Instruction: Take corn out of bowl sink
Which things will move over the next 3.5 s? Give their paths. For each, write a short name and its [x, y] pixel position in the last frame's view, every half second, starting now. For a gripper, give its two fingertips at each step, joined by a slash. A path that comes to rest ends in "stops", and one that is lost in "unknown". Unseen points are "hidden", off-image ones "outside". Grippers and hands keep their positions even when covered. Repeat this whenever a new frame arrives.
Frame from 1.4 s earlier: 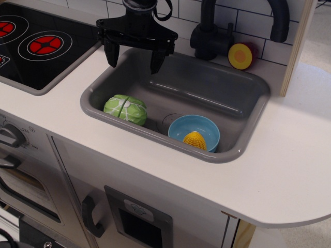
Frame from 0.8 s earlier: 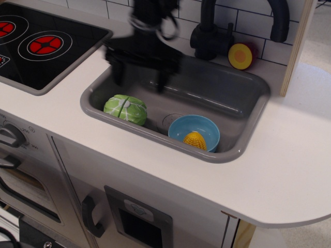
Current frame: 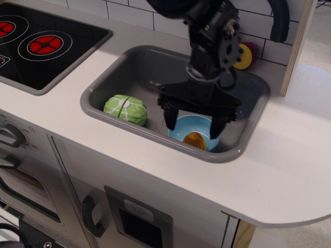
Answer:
yellow toy corn: [194, 144] [193, 143] [190, 142] [199, 127] [210, 96] [213, 98] [213, 103] [213, 108]
black robot gripper: [171, 130]/[213, 138] [174, 136]/[207, 143] [178, 139]/[202, 144] [186, 122]/[211, 125] [197, 91]/[222, 91] [201, 92]/[225, 92] [197, 88]/[228, 88] [194, 84]/[232, 83]

